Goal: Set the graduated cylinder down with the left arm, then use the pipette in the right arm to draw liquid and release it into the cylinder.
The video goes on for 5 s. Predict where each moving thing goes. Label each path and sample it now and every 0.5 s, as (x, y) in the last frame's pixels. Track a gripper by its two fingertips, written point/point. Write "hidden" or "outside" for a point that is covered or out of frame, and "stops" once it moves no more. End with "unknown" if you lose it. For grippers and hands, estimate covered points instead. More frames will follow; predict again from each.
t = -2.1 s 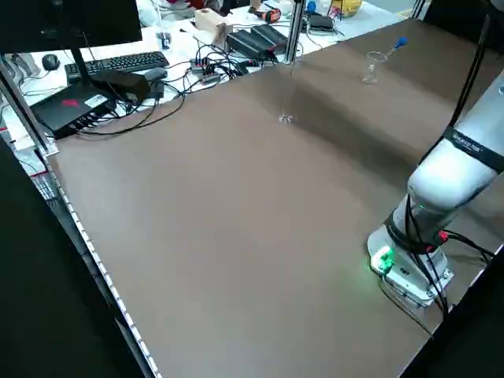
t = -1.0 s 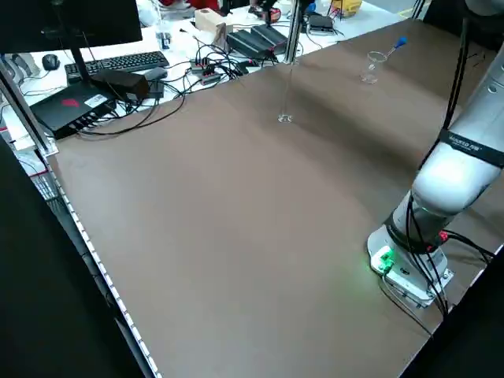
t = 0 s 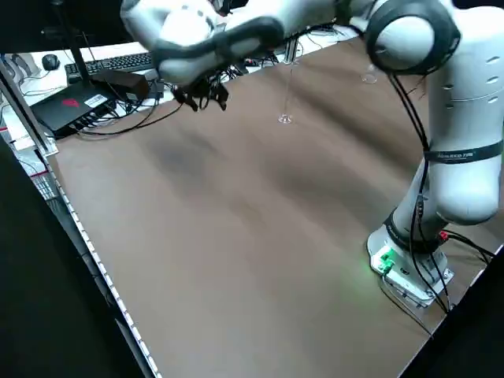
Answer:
left gripper: (194, 110)/(224, 109) (214, 103)/(240, 105) (233, 96)/(256, 101) (251, 89)/(272, 98) (260, 91)/(281, 100) (269, 93)/(289, 103) (276, 92)/(296, 102) (279, 92)/(299, 102) (282, 92)/(301, 103) stops

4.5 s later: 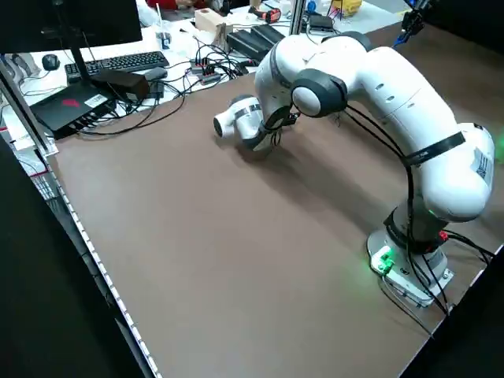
left gripper: (285, 92)/(303, 103) (283, 92)/(300, 102) (282, 92)/(297, 101) (283, 93)/(295, 99) (285, 93)/(293, 98) (293, 82)/(300, 86) (305, 68)/(312, 72) (331, 64)/(338, 68) (357, 61)/(364, 65) (355, 67)/(363, 70) (354, 72)/(361, 76)
right gripper: (399, 38)/(405, 41) (399, 38)/(405, 41) (399, 38)/(405, 41) (399, 38)/(405, 41) (399, 37)/(405, 40) (400, 36)/(405, 39) (401, 34)/(407, 37) (403, 30)/(408, 34) (404, 27)/(410, 30) stops

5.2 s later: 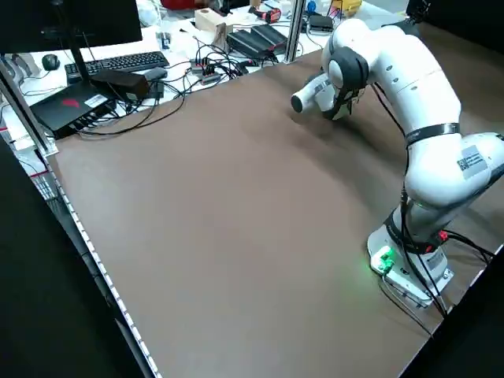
pipette with blue bulb: hidden hidden hidden hidden (391, 42) (394, 37) (397, 30) (398, 26) (399, 23) stops
left gripper: (354, 75)/(361, 79) (332, 66)/(344, 73) (310, 57)/(327, 67) (289, 49)/(311, 61) (276, 49)/(305, 48) (276, 41)/(304, 39) (281, 30)/(305, 32) (280, 28)/(305, 30) stops
right gripper: (406, 24)/(413, 27) (407, 22)/(413, 25) (407, 21)/(414, 24) (408, 19)/(414, 23) (410, 16)/(416, 19) (412, 11)/(418, 14) (414, 5)/(420, 8) (414, 3)/(421, 5) (414, 1)/(421, 3) (414, 0)/(421, 1) outside

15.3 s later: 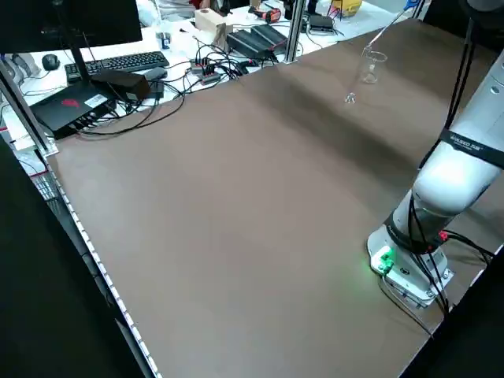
pipette with blue bulb: (391, 24) (392, 22) (394, 20) (393, 9) (394, 11) (397, 19) (399, 27) (397, 34) (395, 41) (392, 47) (389, 52)
right gripper: (409, 0)/(416, 3) outside outside outside outside outside (415, 4)/(421, 7) (413, 10)/(419, 13) (410, 16)/(417, 18) (408, 18)/(416, 20) (405, 18)/(415, 20)

